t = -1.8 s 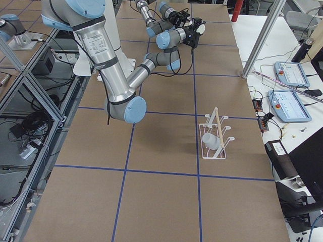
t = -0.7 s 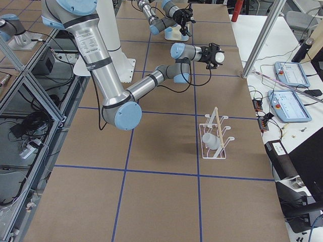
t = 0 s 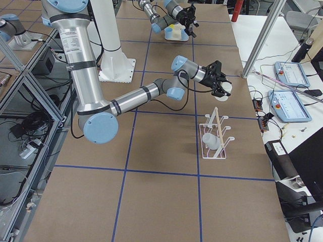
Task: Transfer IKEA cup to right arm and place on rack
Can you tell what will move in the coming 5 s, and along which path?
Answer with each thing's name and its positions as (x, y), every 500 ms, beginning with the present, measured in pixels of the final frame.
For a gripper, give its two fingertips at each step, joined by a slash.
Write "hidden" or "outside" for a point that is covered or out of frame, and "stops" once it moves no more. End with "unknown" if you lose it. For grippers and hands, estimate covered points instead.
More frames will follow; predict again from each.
cream white cup: (224, 91) (215, 107) (213, 115) (212, 121) (211, 122) (210, 124) (207, 127) (205, 130) stops
robot's left gripper: (196, 36)/(198, 27) (196, 37)/(198, 28) (195, 37)/(198, 28) (195, 38)/(197, 29) (195, 38)/(197, 29) (195, 38)/(197, 30) (195, 39)/(197, 30) (196, 37)/(197, 30) (195, 29)/(194, 28) (190, 22)/(187, 24) (188, 21)/(184, 25)
robot's right gripper: (231, 85)/(230, 95) (222, 102)/(221, 112) (220, 110)/(219, 119) (220, 116)/(219, 125) (219, 118)/(218, 127) (218, 118)/(217, 127) (217, 115)/(216, 128) (215, 100)/(215, 113) (216, 88)/(215, 102) (216, 73)/(216, 87) (215, 61)/(213, 75)

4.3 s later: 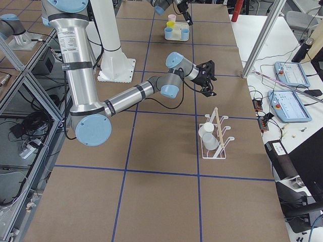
light blue cup: (185, 34) (185, 34) (185, 34) (185, 34) (185, 34) (185, 33) (186, 32) (190, 30) (197, 26) (204, 22) (205, 20)
robot's left gripper: (193, 25)/(191, 25) (188, 21)/(185, 24) (188, 23)/(185, 27) (189, 26)/(186, 30) (188, 27)/(185, 31) (187, 30)/(184, 33) (186, 31)/(186, 31) (192, 23)/(191, 23) (199, 16)/(199, 16) (205, 18)/(205, 18) (205, 22)/(205, 22)
robot's right gripper: (216, 81)/(216, 95) (216, 66)/(214, 80) (213, 58)/(211, 73) (212, 58)/(210, 72) (212, 58)/(209, 72) (212, 58)/(209, 72) (212, 57)/(210, 71) (212, 56)/(210, 70) (212, 50)/(210, 65) (206, 37)/(204, 52) (202, 26)/(199, 41)

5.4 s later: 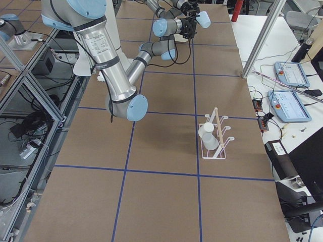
light blue cup: (203, 20) (202, 19) (200, 19) (199, 20) (199, 20) (198, 21) stops
robot's left gripper: (201, 23)/(201, 23) (199, 19)/(199, 18) (196, 22)/(196, 22) (195, 24)/(195, 24) (195, 24)/(195, 23) (194, 25)/(194, 24) stops

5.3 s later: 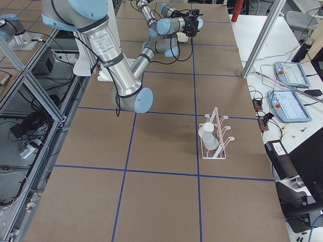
light blue cup: (198, 23) (198, 23) (198, 23) (203, 26) (209, 36) (211, 67) (212, 94) (210, 100) (208, 105) (206, 110) (206, 112)
robot's left gripper: (192, 26)/(192, 26) (192, 26)/(192, 26) (190, 29)/(194, 23) (187, 31)/(194, 19) (185, 30)/(192, 17) (184, 30)/(190, 17) (186, 28)/(190, 17) (188, 17)/(188, 9) (187, 9)/(185, 4) stops
robot's right gripper: (202, 15)/(199, 30) (202, 17)/(200, 28) (202, 16)/(200, 27) (205, 16)/(203, 27) (216, 29)/(213, 40) (219, 64)/(218, 75) (218, 92)/(218, 103) (217, 103)/(218, 113) (214, 103)/(214, 112) (212, 106)/(213, 115) (212, 108)/(213, 117)

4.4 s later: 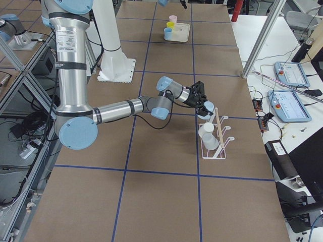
light blue cup: (206, 110) (206, 112) (206, 114) (207, 117) stops
robot's left gripper: (186, 9)/(185, 4) (186, 9)/(185, 4) (186, 9)/(184, 4) (183, 8)/(181, 5) (181, 5)/(178, 4) (178, 3)/(174, 5) (177, 5)/(173, 9) (176, 7)/(173, 11) (177, 7)/(173, 12) (177, 11)/(173, 15) (176, 13)/(172, 17)
robot's right gripper: (212, 105)/(213, 114) (212, 108)/(213, 116) (212, 110)/(213, 118) (209, 106)/(211, 116) (206, 98)/(209, 109) (202, 86)/(206, 98) (198, 74)/(200, 87) (198, 66)/(200, 80) stops

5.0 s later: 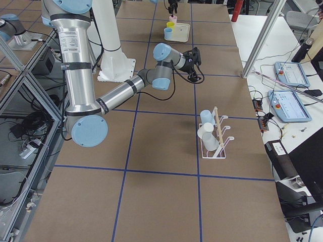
pink cup: (173, 20) (173, 20) (173, 20) (174, 17) (184, 13) (196, 8) (203, 8) (205, 13) (206, 18) (206, 21) (203, 22)
robot's left gripper: (176, 13)/(172, 17) (175, 16)/(173, 18) (174, 17)/(174, 18) (176, 15)/(175, 15) (185, 6)/(185, 6) (197, 2)/(197, 2) (203, 5)/(203, 5) (203, 13)/(203, 13) (202, 21)/(203, 21) (204, 23)/(204, 23) (200, 23)/(200, 23)
robot's right gripper: (198, 65)/(200, 78) (198, 64)/(200, 78) (198, 64)/(200, 78) (198, 64)/(200, 78) (199, 62)/(201, 77) (201, 56)/(201, 70) (203, 46)/(201, 61) (201, 34)/(198, 49) (200, 23)/(197, 38) (198, 18)/(196, 33) (199, 18)/(196, 33)

